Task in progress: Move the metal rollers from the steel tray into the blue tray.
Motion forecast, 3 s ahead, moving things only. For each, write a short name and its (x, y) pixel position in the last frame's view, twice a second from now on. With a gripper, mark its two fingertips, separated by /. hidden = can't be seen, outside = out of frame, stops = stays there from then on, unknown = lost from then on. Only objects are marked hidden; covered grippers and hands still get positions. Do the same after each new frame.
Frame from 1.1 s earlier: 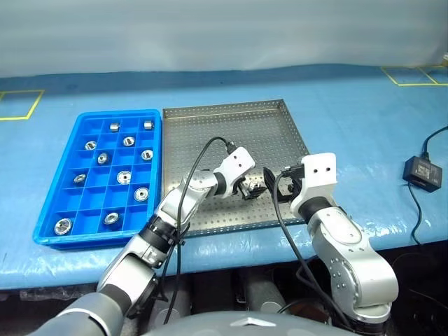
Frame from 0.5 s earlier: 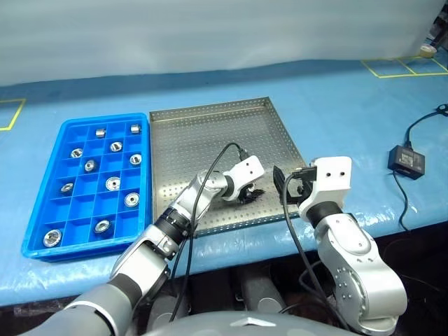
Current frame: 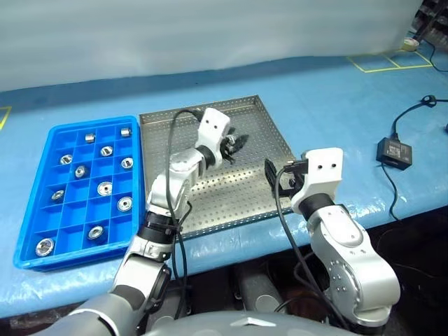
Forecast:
metal roller: (230, 141) (152, 146) hidden hidden hidden (116, 185) (114, 188)
left gripper: (247, 136)/(234, 129) (160, 137)/(144, 139) (151, 147)/(127, 149) (143, 156)/(110, 160) (150, 163)/(113, 164) (197, 169)/(166, 155) (197, 175)/(168, 160)
right gripper: (266, 159)/(304, 154) (215, 165)/(244, 148) (210, 169)/(238, 152) (206, 172)/(233, 155) (207, 172)/(234, 155) (224, 170)/(252, 156) (237, 179)/(267, 171)

